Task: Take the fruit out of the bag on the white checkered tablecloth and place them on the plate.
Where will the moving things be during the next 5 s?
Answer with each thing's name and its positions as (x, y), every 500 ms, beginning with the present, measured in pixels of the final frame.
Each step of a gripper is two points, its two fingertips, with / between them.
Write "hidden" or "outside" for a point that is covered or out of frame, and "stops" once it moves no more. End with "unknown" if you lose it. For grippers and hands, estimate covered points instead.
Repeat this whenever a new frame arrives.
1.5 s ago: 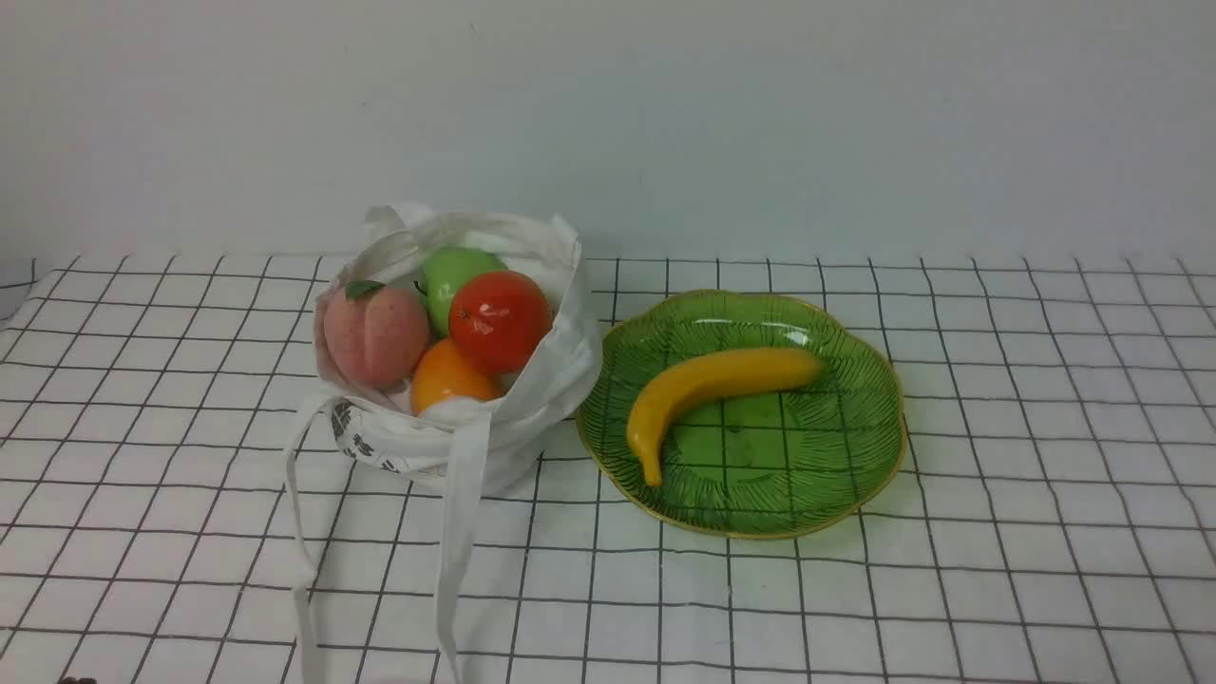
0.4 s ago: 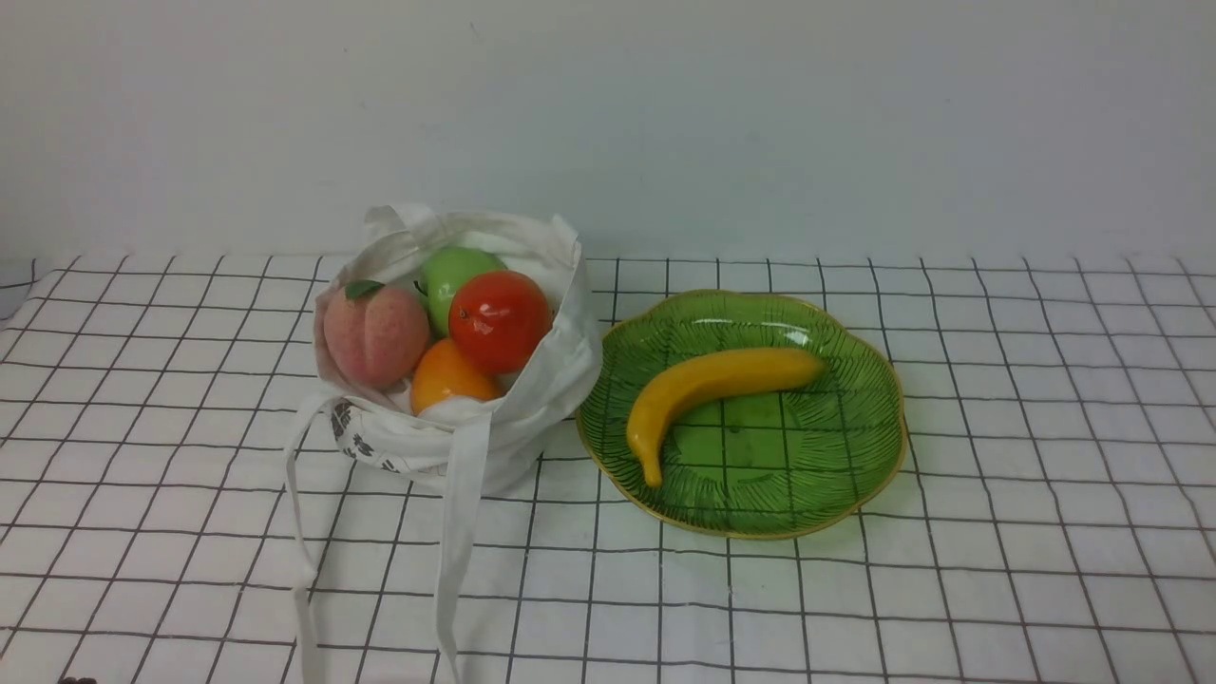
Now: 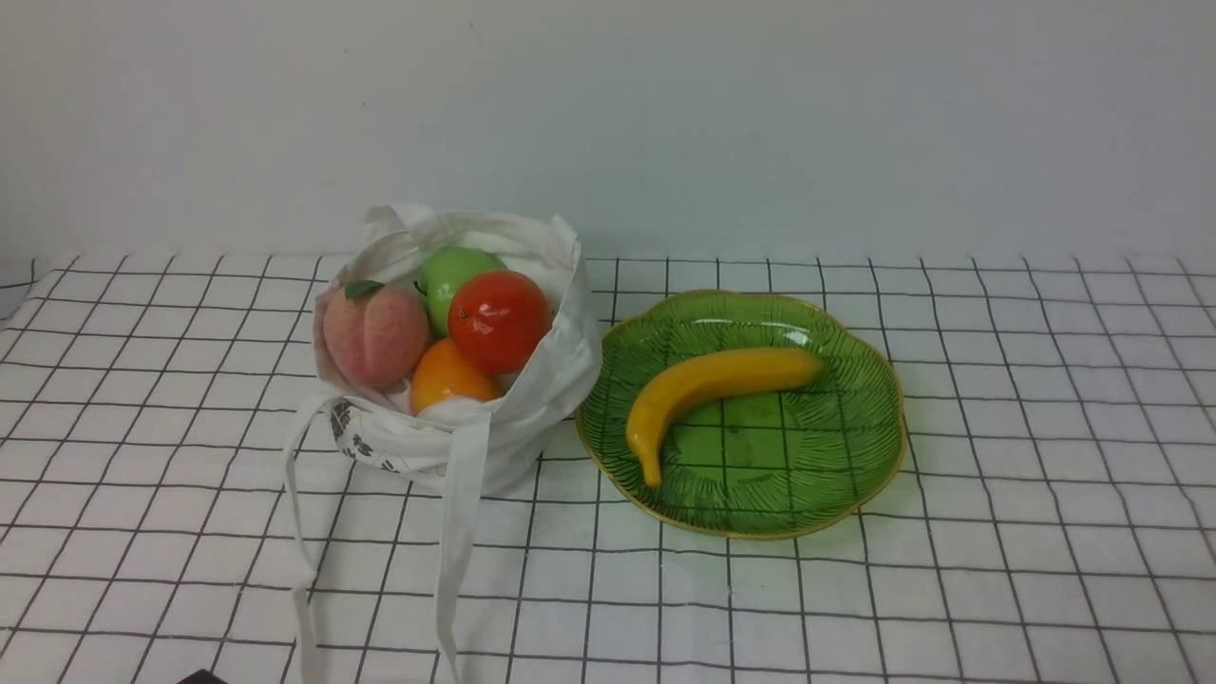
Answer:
robot's left gripper: outside (193, 606)/(193, 606) (307, 487)/(323, 482) (406, 359)/(484, 310) (460, 347)/(518, 288) (482, 326)/(494, 313) (465, 284)/(465, 284) (341, 317)/(359, 312) (320, 349)/(397, 328) (330, 301)/(402, 287) (349, 303)/(420, 309)

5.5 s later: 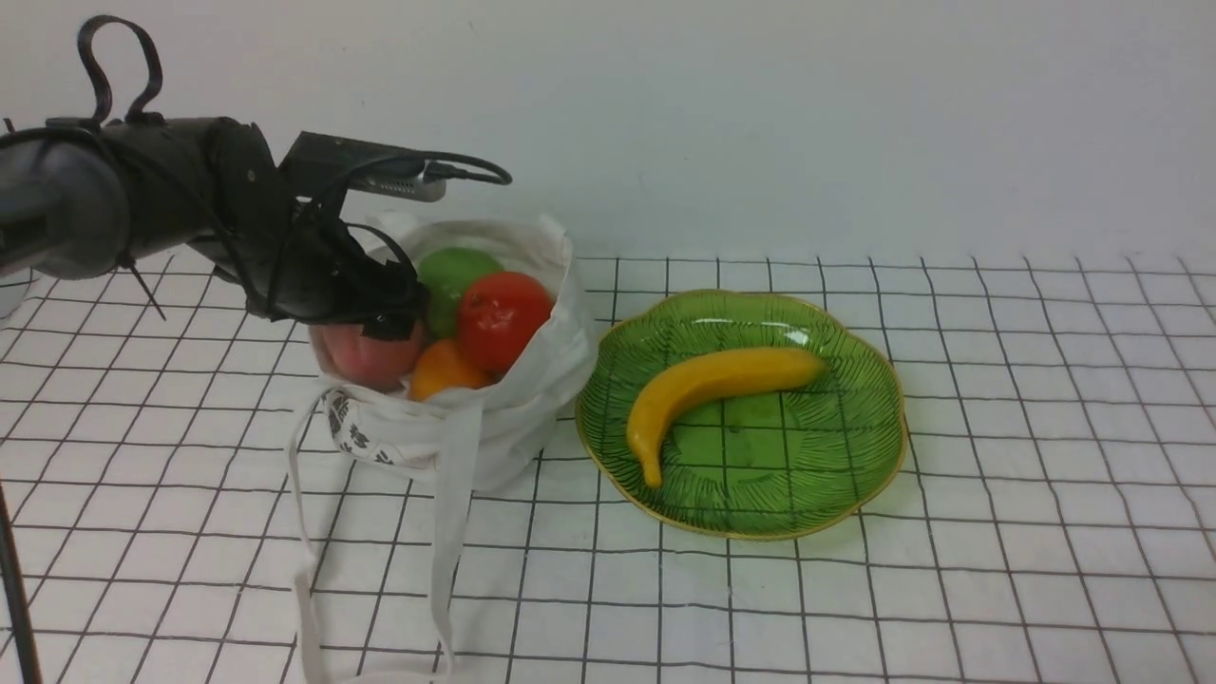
pink peach: (372, 340) (371, 346) (367, 325) (570, 291) (749, 342) (769, 446) (767, 461) (766, 458) stops
robot's left gripper: (339, 313)/(407, 327) (343, 332)/(402, 347) (324, 309)/(387, 324) (419, 214)/(488, 214) (724, 338)/(792, 344) (729, 392)/(818, 405) (586, 329)/(589, 330) (394, 514)/(394, 514) (349, 680)/(350, 680) (209, 669)/(209, 669) outside

